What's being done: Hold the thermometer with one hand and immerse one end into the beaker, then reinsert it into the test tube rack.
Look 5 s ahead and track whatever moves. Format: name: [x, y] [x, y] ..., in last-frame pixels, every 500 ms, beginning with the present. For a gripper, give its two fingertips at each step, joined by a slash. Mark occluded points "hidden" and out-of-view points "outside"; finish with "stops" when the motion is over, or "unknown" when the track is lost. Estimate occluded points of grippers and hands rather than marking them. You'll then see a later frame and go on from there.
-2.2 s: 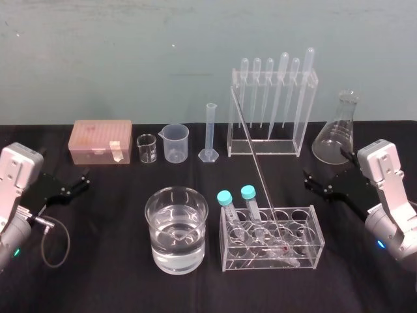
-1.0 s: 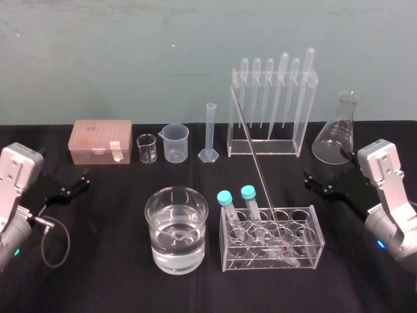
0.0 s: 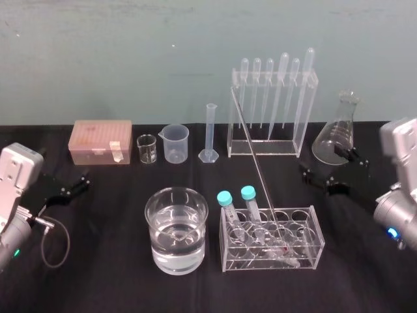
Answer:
glass thermometer with red bulb: [259, 168] [259, 168] [259, 168] [259, 168] [259, 168] [259, 168] [258, 169] [269, 146] [287, 108] [275, 60] [207, 70]
robot's right gripper: [296, 162]/[329, 146] [268, 149]/[294, 132] [230, 128]/[256, 111] [215, 132]/[240, 112] [215, 131]/[238, 113] [221, 126]/[233, 117] [229, 123]/[231, 121] [234, 106]/[236, 105] [274, 75]/[276, 73] outside outside

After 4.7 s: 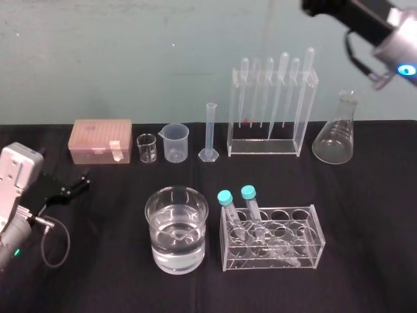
glass thermometer with red bulb: [263, 38] [169, 91] [162, 147] [169, 169] [168, 169] [169, 172] [169, 173] [169, 174] [170, 176] stops
robot's right gripper: outside [148, 31]/[149, 28] [137, 112]/[138, 109] [146, 128]/[147, 125] [145, 127]/[146, 124] [145, 130]/[147, 128] [145, 130]/[147, 127] [145, 131]/[146, 128] [145, 135]/[146, 132] stops

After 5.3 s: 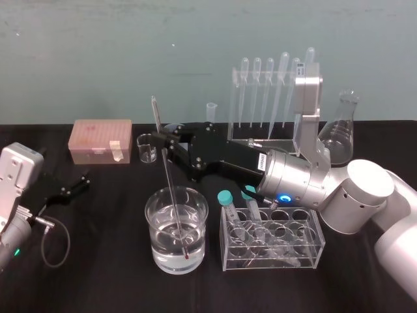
glass thermometer with red bulb: [169, 177] [169, 177] [169, 176] [169, 177] [170, 172] [174, 142] [207, 104] [281, 53] [303, 103] [294, 131] [283, 154]
robot's right gripper: [145, 136]/[146, 133] [145, 135]/[146, 133] [145, 134]/[146, 132] [145, 136]/[146, 133] [145, 136]/[146, 134] [146, 132]/[147, 130] [178, 20]/[179, 18] outside [297, 52]/[299, 50] [281, 81]/[282, 79] [271, 105]/[273, 103]

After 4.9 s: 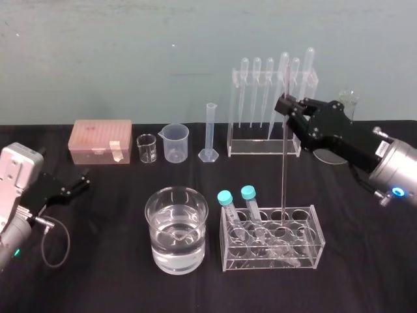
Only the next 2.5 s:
glass thermometer with red bulb: [285, 150] [278, 169] [269, 172] [260, 171] stops
robot's right gripper: [273, 99]/[275, 97] [262, 121]/[264, 119] [258, 130]/[260, 128] [255, 131]/[260, 126] [249, 131]/[267, 113] [306, 144]/[341, 130]

